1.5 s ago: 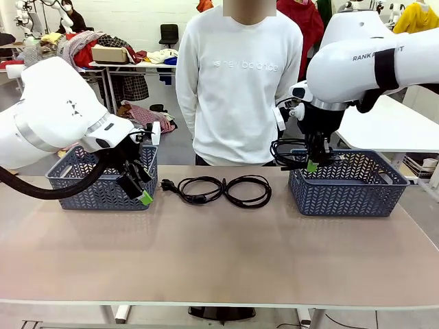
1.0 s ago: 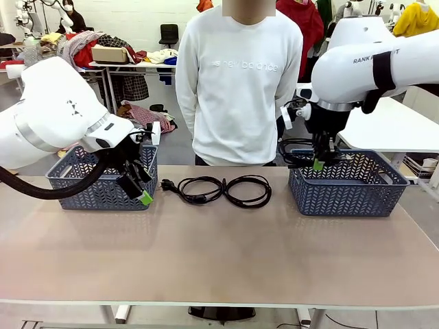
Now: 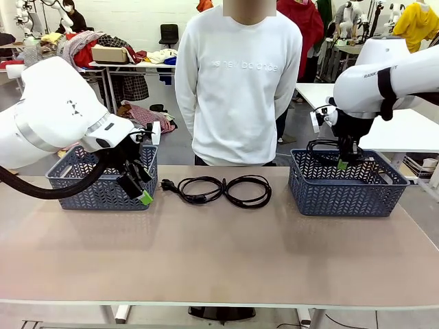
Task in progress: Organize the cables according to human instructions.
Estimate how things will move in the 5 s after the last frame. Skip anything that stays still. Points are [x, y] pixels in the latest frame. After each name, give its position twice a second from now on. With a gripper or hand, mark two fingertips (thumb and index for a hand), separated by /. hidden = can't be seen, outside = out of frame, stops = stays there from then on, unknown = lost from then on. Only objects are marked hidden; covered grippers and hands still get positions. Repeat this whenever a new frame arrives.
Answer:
coiled black cable: [337, 153] [333, 170] [329, 188] stops
robot's right gripper: [340, 166]/[341, 168] [337, 169]/[337, 171] [335, 167]/[337, 176] [335, 158]/[339, 175] [336, 160]/[340, 176] [336, 160]/[340, 177] [329, 160]/[325, 176] [308, 168]/[299, 184] [298, 176]/[288, 193] stops

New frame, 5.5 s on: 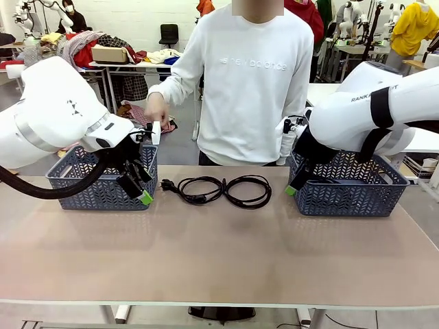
hand on the left: [163, 125]/[152, 135] [151, 131]/[140, 143] [139, 137]/[129, 152] [135, 141]/[124, 157] [133, 143]/[121, 161] stops
robot's left gripper: [149, 202]/[150, 181] [149, 202]/[150, 181] [149, 202]/[150, 181] [149, 203]/[151, 181] [156, 200]/[166, 180] [162, 191]/[176, 173] [165, 190]/[179, 172] [165, 190]/[179, 172] [168, 197]/[183, 181] [172, 202]/[188, 188] [174, 202]/[191, 188]

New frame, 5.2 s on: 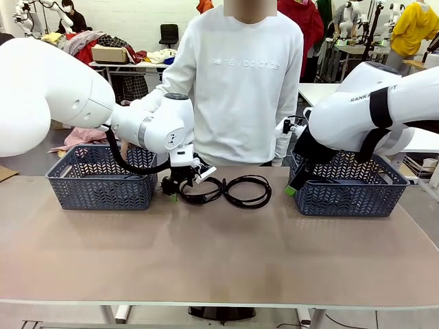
black power cord with plug: [195, 190] [195, 190] [195, 190] [194, 190] [192, 188] [191, 184] [194, 168] [172, 151] [150, 135] [127, 143] [118, 150]
robot's left gripper: [174, 200]/[191, 187] [176, 200]/[192, 187] [176, 201]/[192, 189] [180, 201]/[187, 195] [183, 198]/[185, 196] [183, 197]/[186, 195] [188, 176]/[191, 174] [181, 152]/[183, 149] [146, 143]/[148, 140] [121, 152]/[123, 149] [112, 160]/[114, 157]

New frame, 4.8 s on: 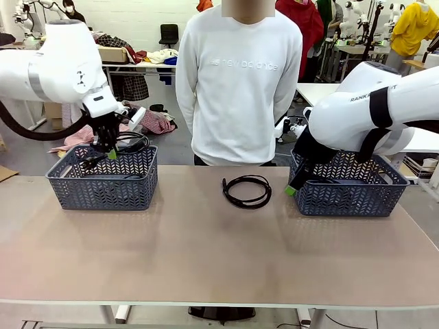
black power cord with plug: [118, 147] [119, 154] [117, 173] [115, 183] stops
robot's left gripper: [113, 157]/[116, 154] [113, 164]/[115, 160] [112, 171]/[118, 161] [111, 171]/[119, 156] [109, 173]/[119, 156] [109, 173]/[119, 155] [114, 173]/[123, 155] [148, 172]/[153, 154] [169, 187]/[170, 167] [173, 205]/[170, 186] [174, 207]/[169, 187]

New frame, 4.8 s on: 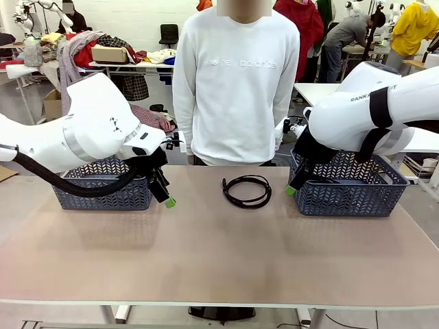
hand on the left: [194, 167]/[191, 173] [191, 171]/[187, 178] [186, 170]/[183, 178] [184, 170]/[180, 178] [186, 171]/[182, 178] [189, 170]/[185, 178] [191, 170]/[188, 178] [192, 169]/[189, 177] stops
hand on the right: outside outside [275, 145]/[281, 152] outside outside outside [322, 145]/[332, 160] stops
robot's right gripper: [298, 176]/[288, 193] [298, 176]/[288, 193] [298, 176]/[288, 193] [298, 176]/[288, 193] [298, 176]/[288, 193] [287, 177]/[273, 190] [266, 173]/[247, 181] [254, 173]/[235, 179] [254, 173]/[235, 179] [254, 179]/[234, 185] [245, 186]/[225, 193]

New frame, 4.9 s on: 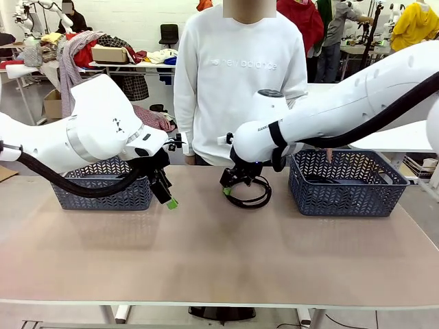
coiled black cable: [247, 192] [247, 192] [247, 192] [247, 192] [247, 192] [247, 192] [246, 191] [243, 189] [246, 179] [257, 160] [279, 145]
hand on the right: [320, 146]/[330, 162] [320, 146]/[330, 163] [320, 147]/[330, 163] [320, 147]/[330, 163] [320, 146]/[331, 163] [320, 146]/[331, 163] [320, 145]/[330, 161] [320, 142]/[330, 157] [320, 140]/[330, 154] outside outside
robot's right gripper: [248, 186]/[227, 192] [241, 187]/[220, 195] [239, 189]/[219, 196] [239, 191]/[219, 198] [238, 193]/[218, 200] [235, 196]/[221, 201] [230, 198]/[227, 199] [230, 197]/[227, 198] [231, 186]/[228, 187] [247, 167]/[246, 168] [283, 158]/[284, 159]

